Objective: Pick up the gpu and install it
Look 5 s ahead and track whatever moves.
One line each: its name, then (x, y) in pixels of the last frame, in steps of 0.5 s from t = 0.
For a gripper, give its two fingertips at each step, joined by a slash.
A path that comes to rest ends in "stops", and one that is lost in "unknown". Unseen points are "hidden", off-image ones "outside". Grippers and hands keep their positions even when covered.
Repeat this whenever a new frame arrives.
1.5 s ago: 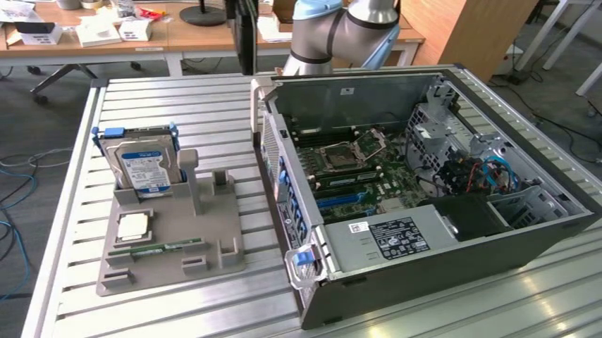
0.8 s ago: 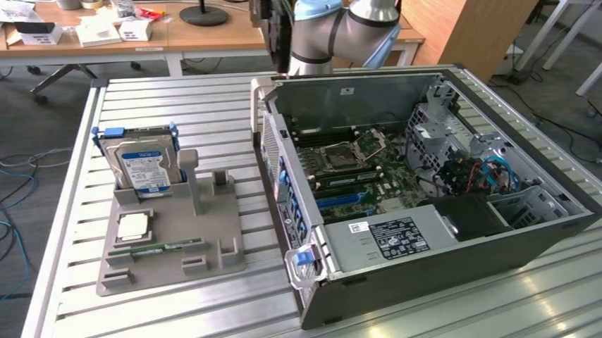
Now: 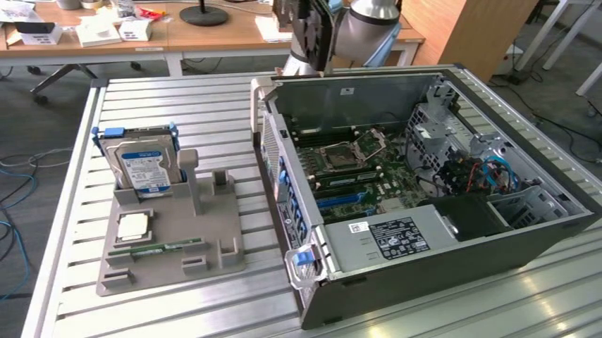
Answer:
graphics card with black fan: (308, 30) (327, 29) (347, 27) (366, 26) (385, 24) (403, 23) (420, 22) (435, 21) (445, 21) (455, 21) (460, 22)
gripper: (315, 16)/(299, 16) (335, 16)/(320, 16) (355, 16)/(341, 16) (374, 16)/(360, 16) (392, 16)/(378, 16) (409, 15)/(396, 16) (425, 15)/(413, 15) (441, 15)/(429, 15) (456, 15)/(444, 15) (469, 15)/(457, 15) (471, 15)/(460, 15)

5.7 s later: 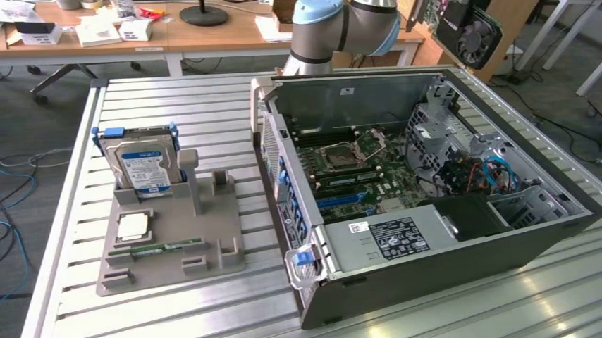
graphics card with black fan: (457, 26) (455, 31) (452, 37) (449, 44) (446, 50) (443, 55) (440, 60) (438, 65) (436, 68) (434, 72) (432, 76)
gripper: (468, 22)/(457, 22) (464, 29)/(453, 29) (461, 36)/(450, 36) (458, 42)/(447, 43) (455, 49)/(444, 49) (452, 55)/(441, 56) (449, 62)/(439, 62) (448, 63)/(438, 63) (447, 66)/(437, 66) (444, 71)/(434, 72) (442, 77)/(432, 78)

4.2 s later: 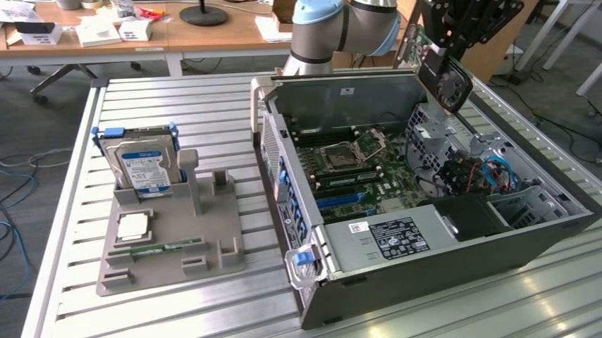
graphics card with black fan: (435, 69) (433, 74) (431, 78) (428, 82) (427, 86) (426, 88) (431, 88) (437, 89) (442, 90) stops
gripper: (446, 68)/(436, 69) (443, 74)/(433, 74) (441, 79)/(431, 80) (438, 85)/(428, 86) (436, 90)/(426, 91) (435, 93)/(425, 93) (440, 93)/(431, 94) (448, 93)/(439, 94) (452, 94)/(443, 94) stops

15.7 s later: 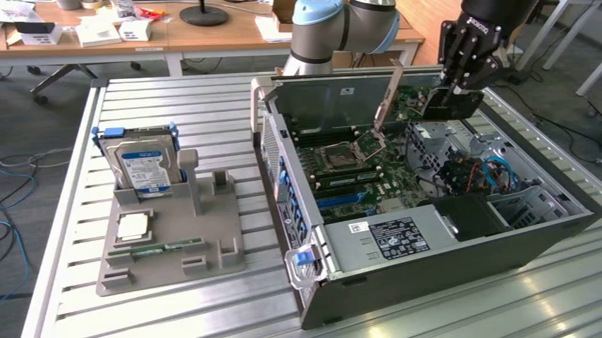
graphics card with black fan: (429, 100) (428, 101) (426, 101) (425, 101) (424, 102) (422, 103) (421, 104) (419, 105) (417, 106) stops
gripper: (442, 98)/(448, 104) (442, 98)/(448, 104) (442, 98)/(448, 104) (439, 97)/(445, 104) (438, 98)/(443, 105) (436, 99)/(441, 106) (435, 100)/(441, 107) (433, 101)/(439, 108) (432, 102)/(437, 108) stops

